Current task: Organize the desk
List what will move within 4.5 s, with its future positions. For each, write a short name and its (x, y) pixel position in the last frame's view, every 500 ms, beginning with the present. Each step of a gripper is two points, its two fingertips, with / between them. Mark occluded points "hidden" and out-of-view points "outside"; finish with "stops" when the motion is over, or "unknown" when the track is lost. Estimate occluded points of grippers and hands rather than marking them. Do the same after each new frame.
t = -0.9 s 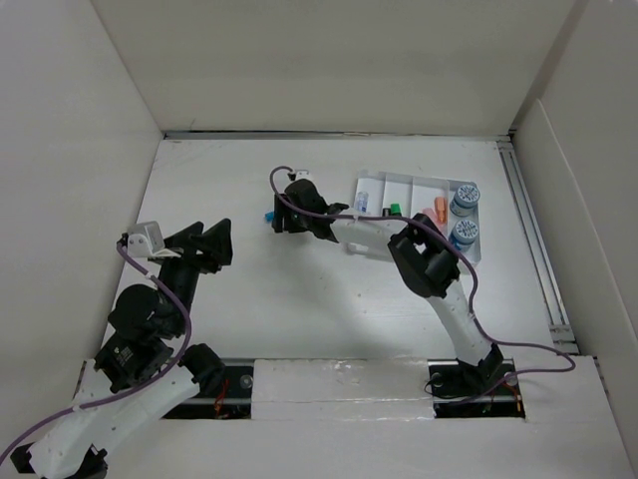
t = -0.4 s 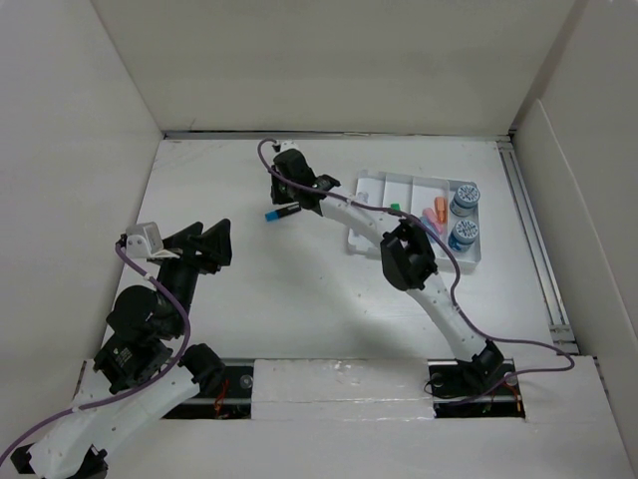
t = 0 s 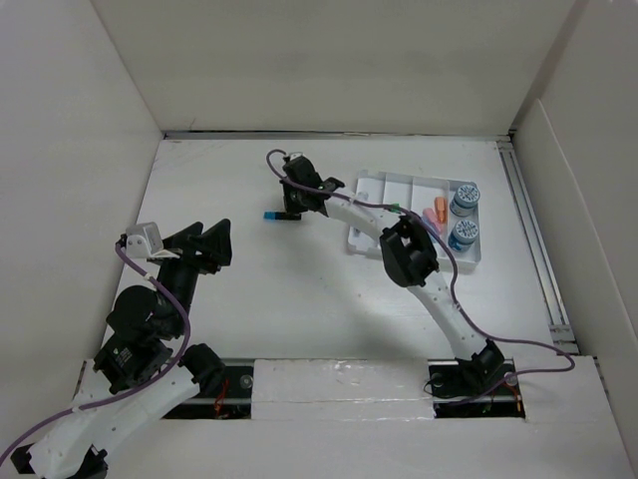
black highlighter with blue cap: (282, 216) (281, 221) (280, 224) (279, 226) (382, 190) (389, 204) hidden (387, 217) stops
robot's left gripper: (204, 220)/(226, 217) (205, 220)/(226, 218) (205, 220)/(226, 218) (204, 220)/(225, 218) (205, 220)/(227, 218) (208, 220)/(229, 219) (218, 219)/(244, 219) (222, 219)/(250, 222) (214, 220)/(241, 224) (214, 220)/(241, 224)
robot's right gripper: (289, 207)/(289, 207) (297, 234)/(303, 233) (270, 224)/(291, 218) (285, 231)/(289, 229) (340, 204)/(344, 204) (387, 209)/(391, 211) (375, 201)/(392, 206) (358, 211)/(364, 210) (405, 205)/(421, 196) (389, 212)/(403, 200)

